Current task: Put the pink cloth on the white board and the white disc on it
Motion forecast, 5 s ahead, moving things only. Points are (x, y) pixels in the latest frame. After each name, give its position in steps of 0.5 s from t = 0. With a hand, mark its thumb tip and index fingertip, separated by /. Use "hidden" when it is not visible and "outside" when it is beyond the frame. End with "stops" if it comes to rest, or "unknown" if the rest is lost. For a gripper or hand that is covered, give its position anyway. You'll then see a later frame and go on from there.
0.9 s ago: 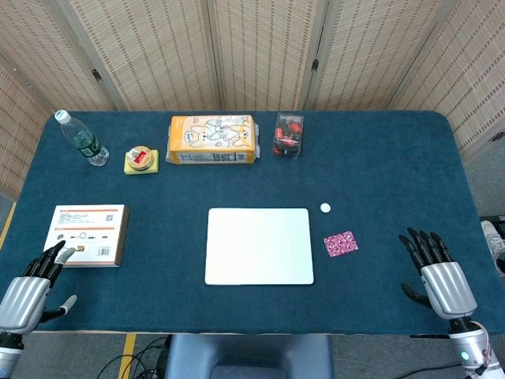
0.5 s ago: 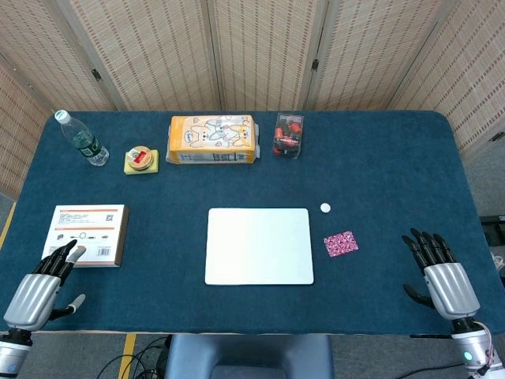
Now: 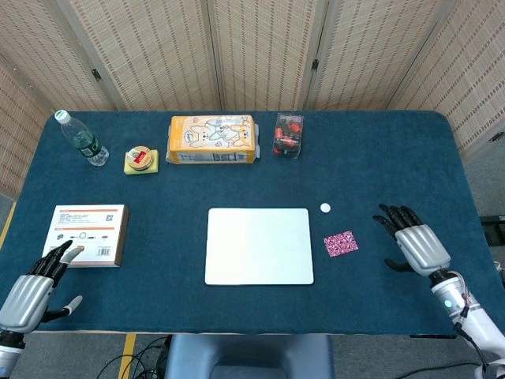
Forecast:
pink patterned cloth: (341, 244) (341, 244) (341, 244) (341, 244) (341, 244) (341, 245) (339, 244) (312, 239) (293, 239) stops
left robot hand: (80, 298)/(82, 248) (76, 295)/(73, 246) (74, 296)/(70, 247) (73, 297)/(69, 248) (73, 297)/(70, 248) (73, 296)/(70, 247) (74, 297)/(71, 248) (70, 296)/(65, 247) (64, 298)/(58, 248) (68, 298)/(62, 248) (72, 297)/(68, 247)
right robot hand: (385, 260)/(374, 217) (373, 256)/(356, 219) (356, 258)/(340, 225) (348, 258)/(333, 229) (348, 258)/(335, 230) (347, 256)/(335, 232) (345, 255)/(333, 231) (319, 250)/(306, 227) (300, 249)/(281, 218) (319, 243)/(301, 208) (332, 233)/(319, 201)

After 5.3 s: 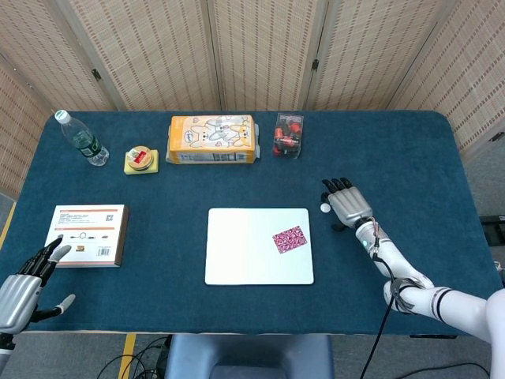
small white disc: (325, 208) (325, 208) (325, 208) (325, 208) (325, 208) (320, 210) (307, 222) (298, 234) (293, 236) stops
right robot hand: (332, 227)/(323, 199) (329, 221)/(321, 195) (328, 217)/(322, 200) (327, 215)/(323, 201) (327, 214)/(322, 202) (322, 216)/(318, 204) (310, 229)/(304, 216) (302, 241)/(295, 228) (299, 245)/(285, 221) (313, 239)/(296, 204) (359, 250)/(351, 208)

